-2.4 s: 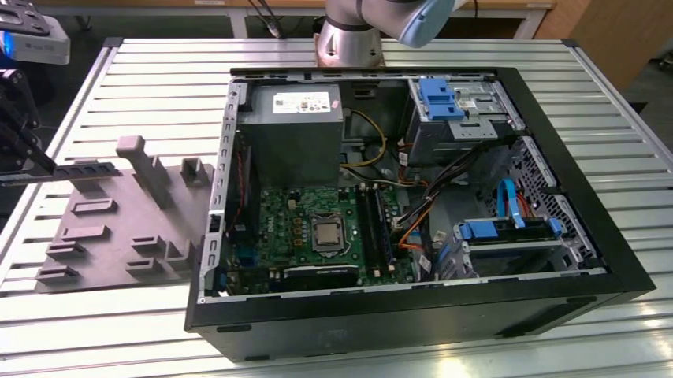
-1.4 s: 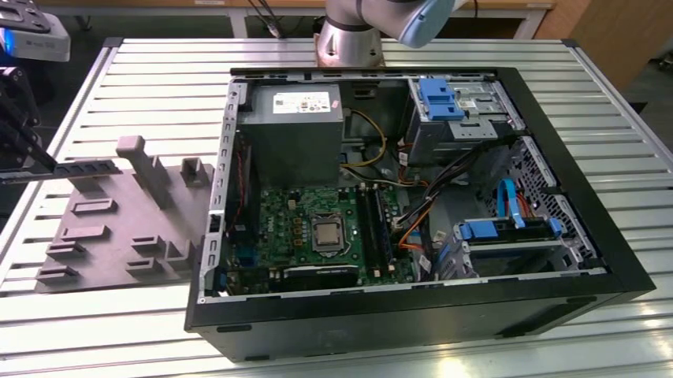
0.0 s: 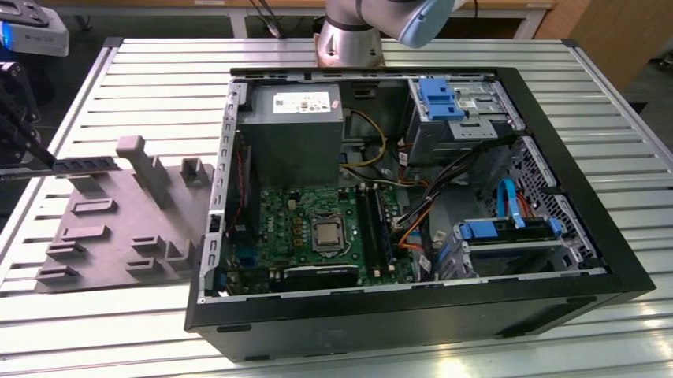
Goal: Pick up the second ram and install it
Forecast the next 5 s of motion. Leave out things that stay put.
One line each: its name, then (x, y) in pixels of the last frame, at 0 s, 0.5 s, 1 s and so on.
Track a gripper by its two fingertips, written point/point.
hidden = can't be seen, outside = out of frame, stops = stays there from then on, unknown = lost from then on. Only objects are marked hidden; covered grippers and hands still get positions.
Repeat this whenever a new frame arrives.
RAM stick: (48, 169) (46, 166) (43, 162) (41, 159) (38, 155) (35, 151) (32, 147) (29, 142) (25, 137) (21, 132) (20, 131)
gripper: (44, 170)/(44, 172) (43, 168)/(42, 169) (40, 165)/(40, 167) (37, 162)/(37, 163) (34, 157)/(33, 159) (30, 153)/(29, 155) (26, 148)/(25, 150) (22, 143)/(21, 145) (18, 138)/(17, 140) (14, 134)/(13, 136) (11, 131)/(10, 132)

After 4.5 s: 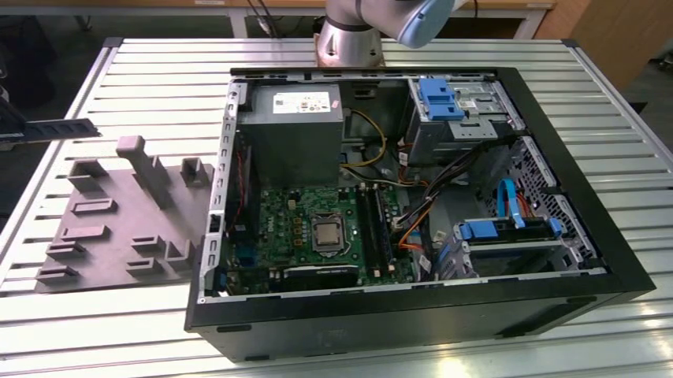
RAM stick: (21, 132) (20, 131) (19, 129) (20, 128) (23, 128) (28, 128) (31, 128) (35, 128) (37, 128) stops
gripper: (14, 134)/(13, 136) (11, 131)/(10, 132) (11, 131)/(10, 132) (13, 130)/(12, 132) (17, 130)/(16, 132) (22, 130)/(21, 132) (26, 130)/(25, 132) (30, 130)/(29, 132) (32, 130)/(32, 132) stops

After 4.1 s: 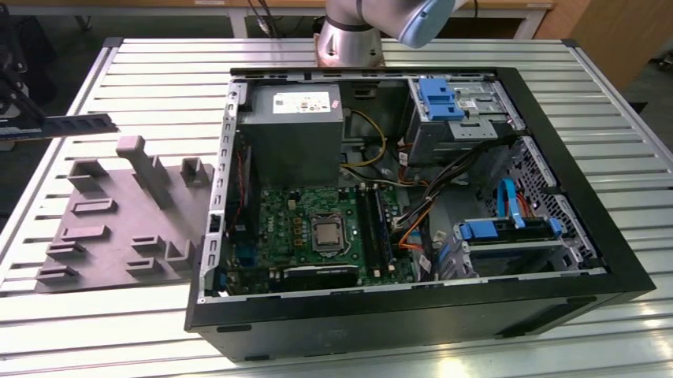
RAM stick: (38, 128) (40, 128) (42, 128) (44, 128) (47, 128) (50, 127) (53, 127) (55, 127) (57, 127) stops
gripper: (33, 130)/(32, 132) (35, 130)/(34, 131) (37, 130)/(36, 131) (39, 130)/(38, 131) (41, 130)/(40, 131) (44, 129)/(43, 131) (46, 129)/(46, 131) (49, 129)/(48, 131) (51, 129)/(51, 131) stops

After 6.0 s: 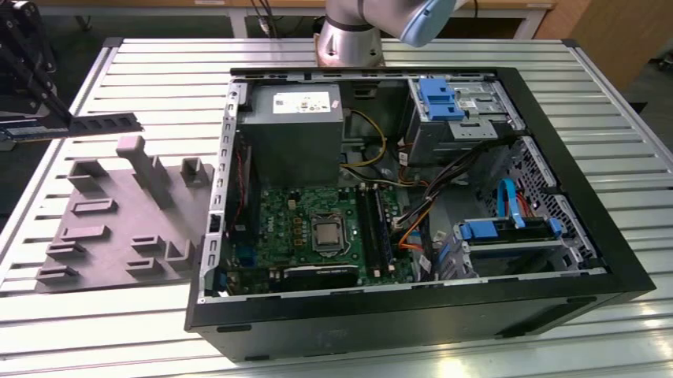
RAM stick: (67, 127) (69, 127) (72, 127) (76, 127) (79, 127) (82, 126) (85, 126) (89, 126) (92, 126) (95, 126) (98, 126)
gripper: (60, 129)/(59, 131) (62, 129)/(62, 131) (66, 129)/(65, 130) (69, 129)/(69, 130) (73, 129)/(72, 130) (76, 128)/(75, 130) (79, 128)/(78, 130) (82, 128)/(81, 130) (85, 128)/(84, 130) (88, 128)/(87, 130) (90, 128)/(90, 130)

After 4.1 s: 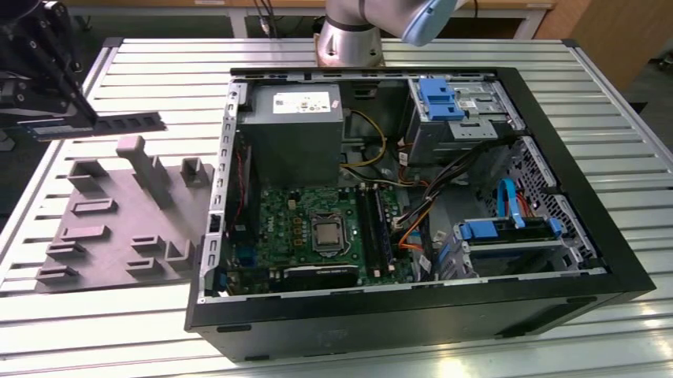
RAM stick: (93, 126) (95, 126) (98, 126) (101, 126) (104, 126) (109, 126) (113, 125) (118, 125) (123, 125) (128, 125) (134, 125)
gripper: (85, 128)/(85, 130) (88, 128)/(88, 130) (91, 128)/(90, 130) (94, 128)/(93, 129) (97, 128)/(96, 129) (101, 128)/(100, 129) (106, 127)/(105, 129) (111, 127)/(110, 129) (116, 127)/(116, 129) (122, 127)/(121, 129) (126, 127)/(126, 128)

